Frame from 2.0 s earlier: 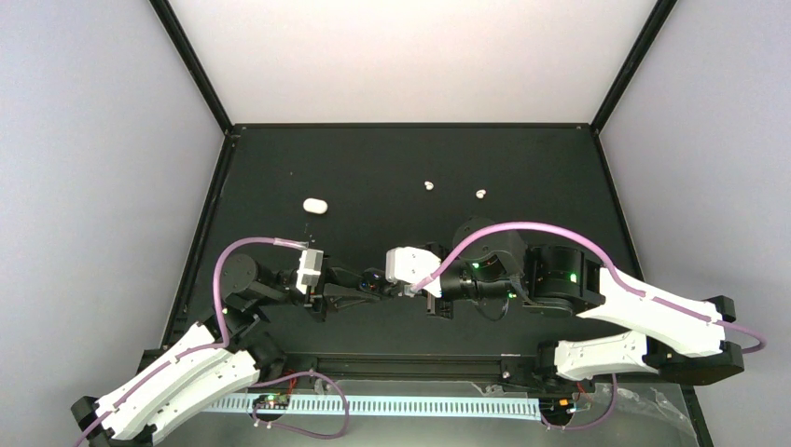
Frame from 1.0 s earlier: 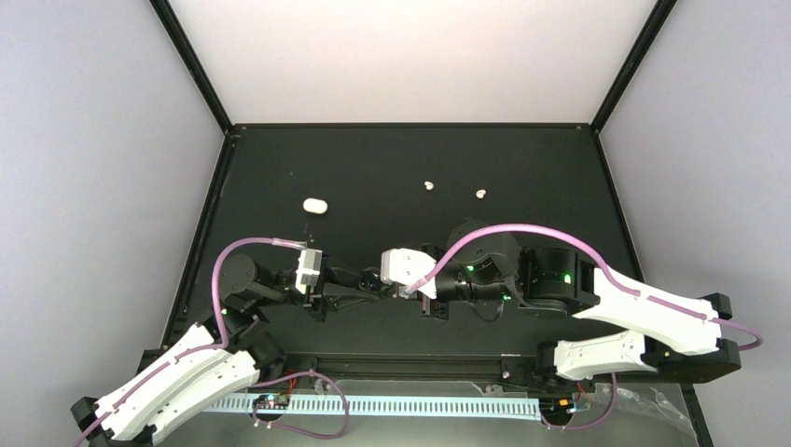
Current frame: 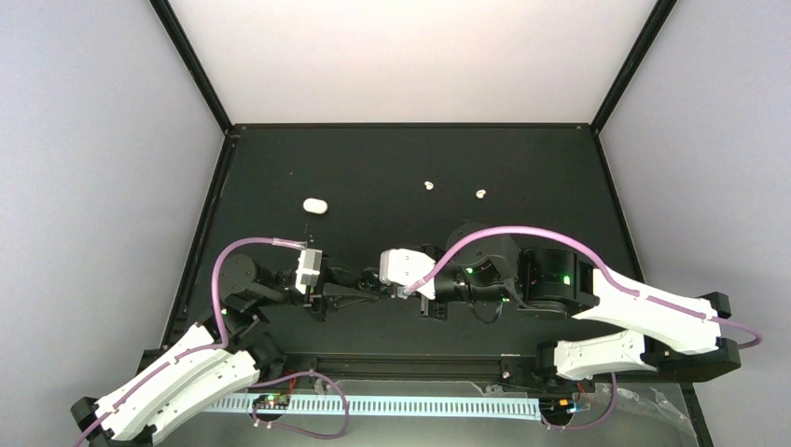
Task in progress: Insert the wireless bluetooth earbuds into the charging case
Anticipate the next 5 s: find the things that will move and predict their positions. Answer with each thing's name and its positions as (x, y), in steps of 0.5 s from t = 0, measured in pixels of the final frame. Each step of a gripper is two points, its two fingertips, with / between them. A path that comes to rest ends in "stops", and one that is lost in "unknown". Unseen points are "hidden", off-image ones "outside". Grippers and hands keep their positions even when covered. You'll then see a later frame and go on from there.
black charging case: (378, 283) (374, 280) (373, 278) (374, 275) (371, 274) (365, 275) (360, 277) stops
black earbud: (371, 284) (367, 281) (366, 280) (366, 278) (362, 277) (357, 279) (352, 282) stops
left gripper: (374, 280)/(378, 299) (371, 278)/(375, 296) (370, 276)/(375, 295) (370, 273)/(376, 291) (368, 272)/(374, 290) (363, 274)/(369, 291) (358, 276)/(364, 293) stops
right gripper: (368, 280)/(368, 286) (366, 278)/(366, 286) (372, 274)/(372, 288) (398, 264)/(396, 281) (415, 249)/(415, 261) (408, 245)/(411, 253) (387, 251)/(391, 262) (367, 257)/(372, 271) stops

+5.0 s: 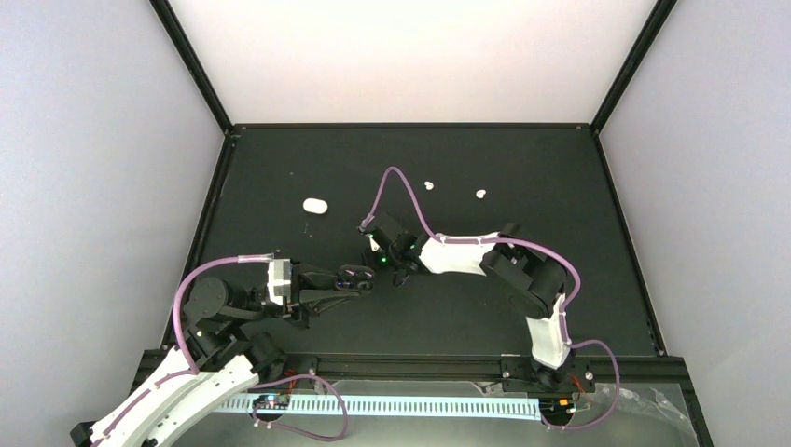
black earbud: hidden hidden (383, 292) (384, 293) (384, 292) (388, 291) (419, 286) (433, 281) (433, 284) (434, 285) (431, 291)
right gripper: (362, 257)/(370, 272) (369, 271)/(374, 279) (380, 288)/(385, 295) (381, 289)/(386, 295) (380, 289)/(385, 296) (385, 288)/(390, 294) (421, 283)/(424, 289) (434, 276)/(437, 283) (430, 277)/(434, 286) (431, 274)/(436, 288) (429, 289)/(434, 298)

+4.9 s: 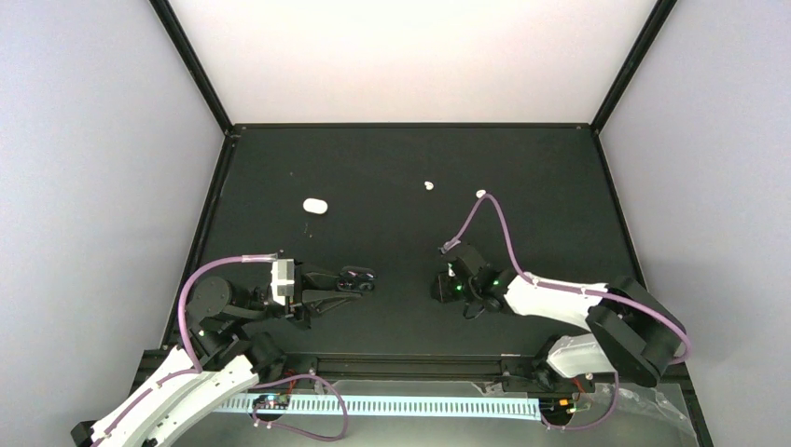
black earbud: (434, 291) (414, 289) (420, 283) (424, 281) (424, 282) (425, 284) (429, 283) (426, 283) (424, 284) (424, 283) (430, 280)
right gripper: (431, 289)/(436, 299) (412, 287)/(415, 293) (416, 279)/(421, 285) (422, 277)/(426, 283) (421, 278)/(425, 285) (422, 281)/(426, 287) (425, 280)/(430, 287) (422, 281)/(427, 287) (420, 281)/(425, 287) (420, 280)/(426, 287) (428, 278)/(433, 285)

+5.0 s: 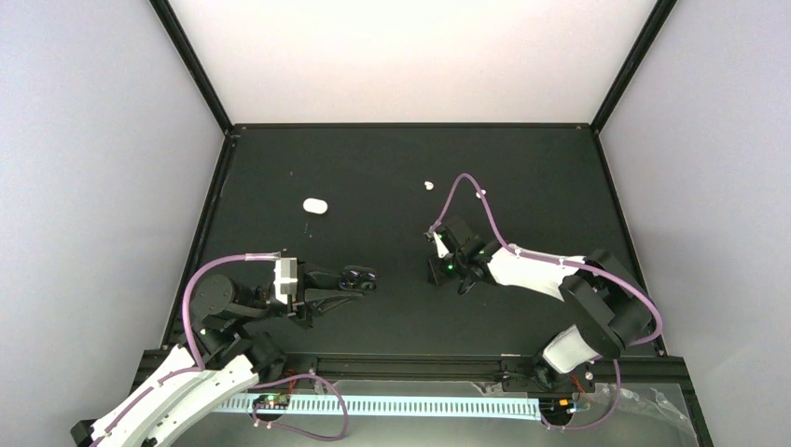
black charging case: (358, 279) (358, 279) (358, 279) (358, 279) (368, 284) (377, 286) stops
black earbud: (350, 284) (350, 284) (350, 284) (350, 284) (358, 287) (367, 288) stops
black earbud: (430, 280) (436, 279) (439, 271) (441, 262) (432, 240) (413, 268) (390, 283) (373, 286) (370, 288) (374, 290) (377, 291)
left gripper: (357, 278)/(363, 295) (357, 278)/(363, 295) (357, 278)/(363, 295) (357, 278)/(363, 295) (367, 282)/(370, 300) (375, 283)/(378, 301) stops
right gripper: (429, 278)/(434, 285) (434, 277)/(439, 284) (436, 268)/(440, 275) (438, 259)/(442, 266) (430, 237)/(432, 242) (412, 266)/(413, 271) (389, 280)/(390, 285) (372, 283)/(373, 288) (369, 285)/(370, 290) (372, 286)/(374, 292) (375, 288)/(377, 294)

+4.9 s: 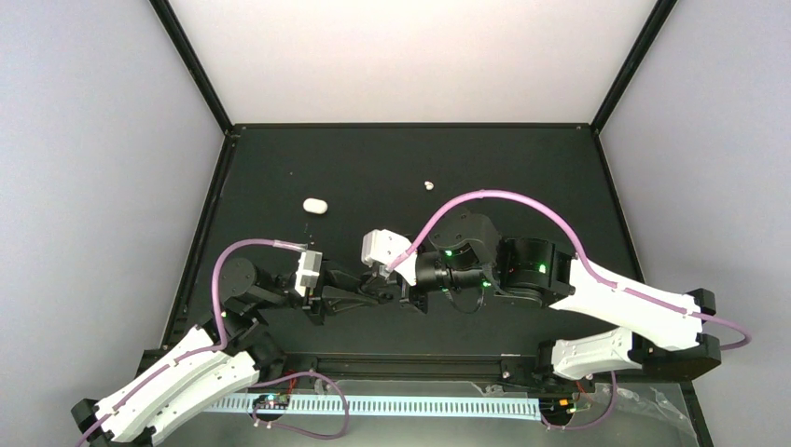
right gripper: (374, 288)/(377, 294) (376, 288)/(378, 295) (377, 289)/(379, 295) (378, 289)/(380, 295) (380, 281)/(383, 288) (383, 285)/(386, 290) (384, 283)/(387, 288) (381, 284)/(383, 289) (378, 287)/(381, 292) (390, 276)/(392, 281) (380, 263)/(383, 268)

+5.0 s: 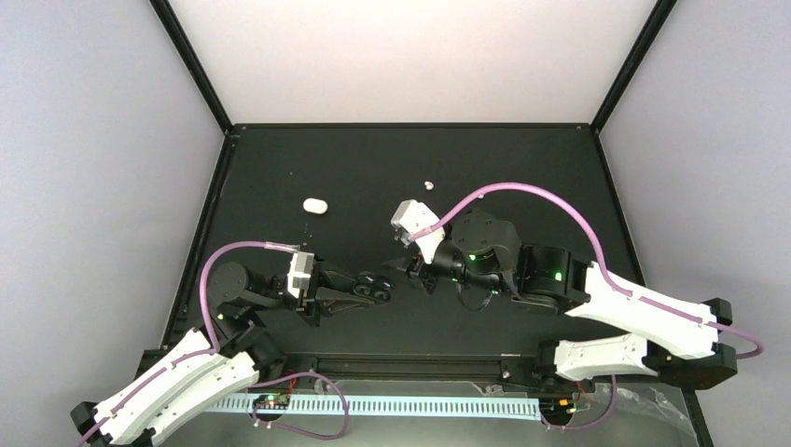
black charging case: (372, 288) (373, 288) (373, 289) (372, 289) (377, 274) (389, 209) (390, 199) (387, 205) (384, 210) stops
left gripper: (371, 285)/(373, 304) (371, 285)/(373, 304) (371, 285)/(373, 304) (371, 283)/(374, 301) (376, 267)/(380, 283) (392, 202)/(394, 214) (394, 192)/(395, 203) (392, 199)/(392, 210) (390, 204)/(388, 217) (386, 204)/(362, 215) (332, 191)/(299, 208)
right gripper: (379, 262)/(382, 267) (377, 269)/(379, 274) (377, 272)/(379, 277) (382, 269)/(384, 273) (406, 250)/(408, 255) (421, 263)/(425, 267) (428, 264)/(431, 269) (431, 263)/(435, 268) (434, 261)/(438, 266) stops

